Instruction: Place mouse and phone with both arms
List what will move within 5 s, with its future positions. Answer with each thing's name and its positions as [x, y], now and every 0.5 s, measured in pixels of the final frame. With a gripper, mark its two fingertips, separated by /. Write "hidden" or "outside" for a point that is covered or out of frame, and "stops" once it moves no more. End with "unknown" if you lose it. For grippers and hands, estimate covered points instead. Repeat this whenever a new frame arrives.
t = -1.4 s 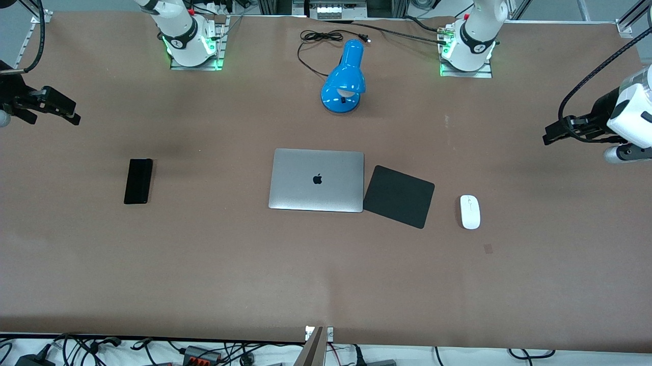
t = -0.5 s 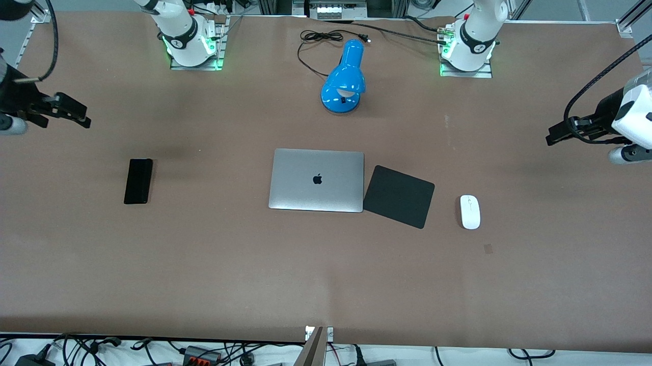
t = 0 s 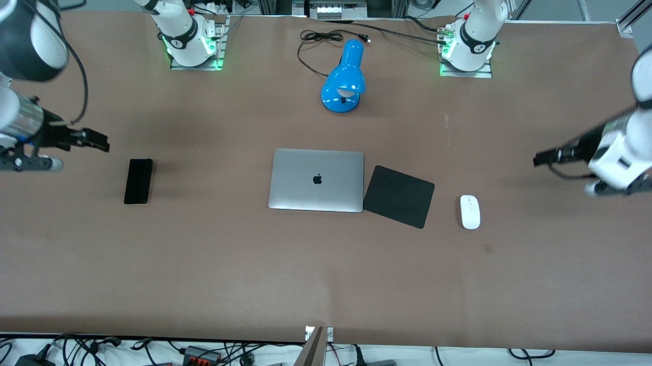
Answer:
black phone: [139, 181] [139, 181] [139, 181] [139, 181] [139, 181] [139, 181] [139, 180] [145, 177] [181, 180] [222, 184] [237, 183]
white computer mouse: [470, 211] [470, 211] [470, 211] [470, 211] [470, 211] [470, 211] [470, 211] [470, 211] [458, 210] [444, 207] [403, 196]
robot's left gripper: [534, 164]/[569, 160] [494, 208]/[522, 208] [471, 214]/[499, 217] [464, 214]/[491, 216] [459, 213]/[486, 216] [456, 212]/[482, 216] [457, 213]/[480, 216] [459, 213]/[477, 216] [457, 213]/[474, 215] [435, 208]/[453, 211] [393, 197]/[411, 199]
robot's right gripper: [71, 148]/[106, 149] [99, 174]/[129, 176] [120, 186]/[146, 188] [123, 184]/[148, 186] [126, 183]/[151, 185] [126, 183]/[151, 185] [129, 182]/[149, 184] [132, 178]/[153, 179] [175, 183]/[196, 182] [211, 185]/[232, 187] [225, 184]/[246, 186]

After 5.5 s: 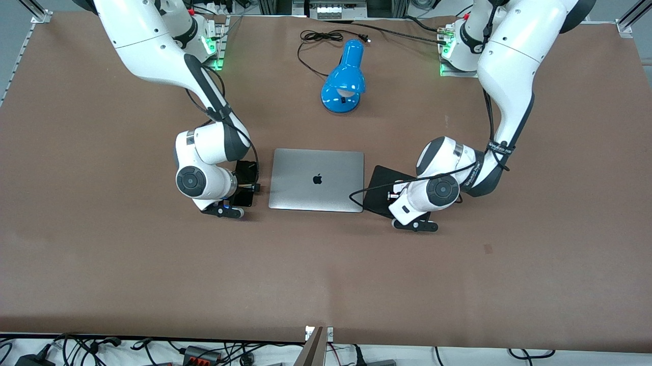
robot's left gripper: [392, 199]/[409, 200] [393, 201]/[411, 202] [397, 206]/[421, 206] [424, 214]/[453, 212] [466, 198]/[498, 194] [524, 161]/[561, 151] [519, 156]/[556, 148] [523, 150]/[560, 142] [530, 139]/[569, 138] stops
robot's right gripper: [233, 184]/[254, 187] [236, 183]/[256, 186] [231, 188]/[256, 192] [184, 194]/[214, 198] [98, 185]/[136, 186] [33, 177]/[74, 180] [20, 168]/[63, 171] [34, 147]/[76, 148] [43, 137]/[84, 137] stops

